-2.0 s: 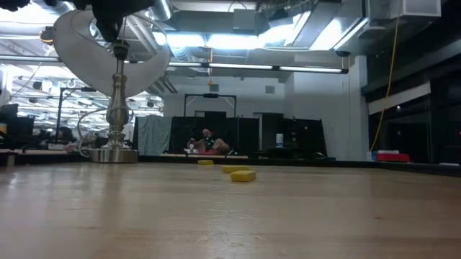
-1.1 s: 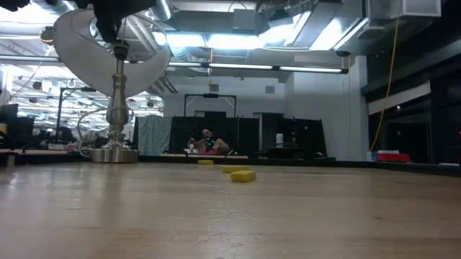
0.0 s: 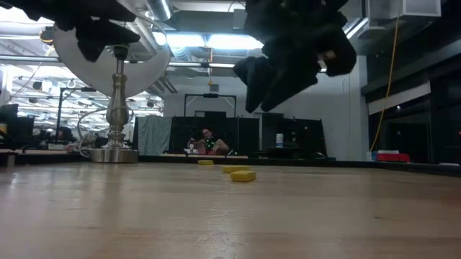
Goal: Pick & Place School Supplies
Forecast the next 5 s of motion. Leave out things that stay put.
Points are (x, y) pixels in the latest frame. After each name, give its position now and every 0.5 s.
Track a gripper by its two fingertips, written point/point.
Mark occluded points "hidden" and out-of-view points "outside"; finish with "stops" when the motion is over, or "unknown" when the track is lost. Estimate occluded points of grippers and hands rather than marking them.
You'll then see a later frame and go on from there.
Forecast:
yellow eraser: (243, 176) (243, 176) (243, 176) (239, 176) (233, 176) (235, 176) (241, 176) (305, 164) hidden hidden hidden
robot's left gripper: (139, 38)/(136, 21) (139, 40)/(139, 24) (139, 41)/(140, 24) (139, 39)/(138, 21) (138, 36)/(137, 16) (140, 30)/(138, 9) (140, 26)/(137, 5) (137, 33)/(135, 16) (140, 42)/(138, 27) (145, 44)/(144, 29) (150, 48)/(151, 34)
robot's right gripper: (258, 98)/(245, 100) (259, 134)/(240, 128) (242, 143)/(225, 136) (244, 166)/(226, 159) (239, 173)/(222, 166) (240, 173)/(225, 169) (237, 170)/(230, 170) (294, 150)/(284, 158) outside outside outside

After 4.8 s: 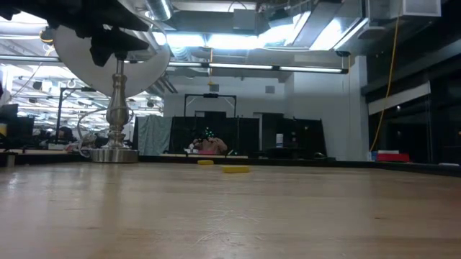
red plastic basket: hidden hidden (426, 163) (426, 163) (431, 163) (448, 164) (450, 162) stops
robot's left gripper: (149, 46)/(149, 32) (151, 48)/(151, 35) (150, 47)/(150, 32) (150, 47)/(150, 32) (150, 46)/(150, 31) (149, 42)/(148, 26) (150, 43)/(149, 27) (150, 62)/(152, 48) (177, 88)/(180, 80) (205, 125)/(213, 123) (222, 154)/(231, 155)
robot's right gripper: outside outside outside (275, 52)/(291, 66) (325, 78)/(341, 102) outside (326, 16)/(331, 41) (216, 72)/(224, 78) (246, 68)/(248, 71) (295, 65)/(295, 68) (335, 5)/(335, 11)

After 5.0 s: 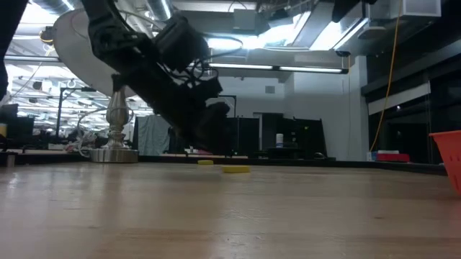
yellow eraser: (236, 169) (245, 119) (255, 70) (264, 20) hidden hidden hidden hidden hidden hidden hidden
robot's left gripper: (222, 154)/(231, 155) (231, 170)/(242, 172) (234, 171)/(238, 171) (268, 28)/(267, 19) outside outside outside (238, 11)/outside (178, 3)/outside outside outside
robot's right gripper: (335, 5)/(335, 11) outside/(338, 5) outside outside outside outside outside outside outside outside outside

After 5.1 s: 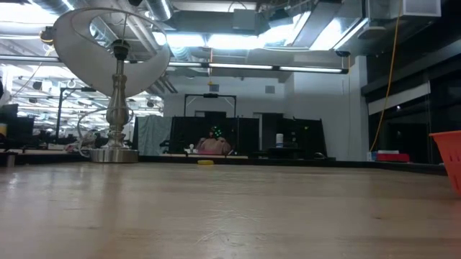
robot's left gripper: outside outside (163, 53)/(164, 44) (194, 101)/(207, 94) (217, 128)/(229, 126) (190, 150)/(201, 151) (196, 160)/(206, 159) (197, 158)/(208, 157) (199, 154)/(209, 153) (193, 155)/(203, 156) (201, 163)/(212, 163)
robot's right gripper: outside outside (391, 17)/(409, 33) (358, 21)/(373, 34) (356, 18)/(370, 31) (351, 17)/(365, 29) (348, 17)/(362, 29) (347, 16)/(362, 29) (342, 11)/(356, 25) (338, 7)/(353, 22) outside/(349, 12)

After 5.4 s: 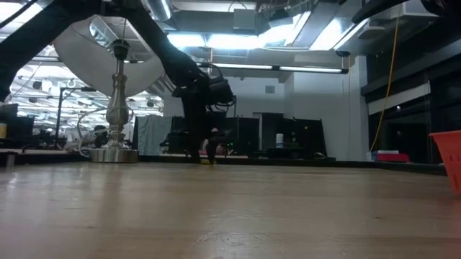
yellow eraser: (208, 163) (213, 156) (215, 160) (215, 160) (215, 160) (217, 160) (221, 160) (234, 118) hidden hidden hidden
robot's left gripper: (200, 162)/(211, 163) (208, 152)/(220, 153) (211, 154)/(223, 154) (209, 152)/(223, 153) (208, 159)/(221, 159) (211, 161)/(222, 161) (218, 161)/(218, 161) (226, 116)/(226, 116) outside outside outside
robot's right gripper: outside/(352, 9) outside/(351, 8) outside/(350, 7) outside/(350, 7) outside/(351, 6) outside/(354, 3) outside outside outside outside outside

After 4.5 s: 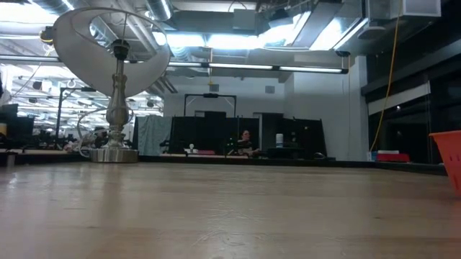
robot's right gripper: outside outside outside outside outside outside outside outside outside outside (387, 17)/(406, 35)

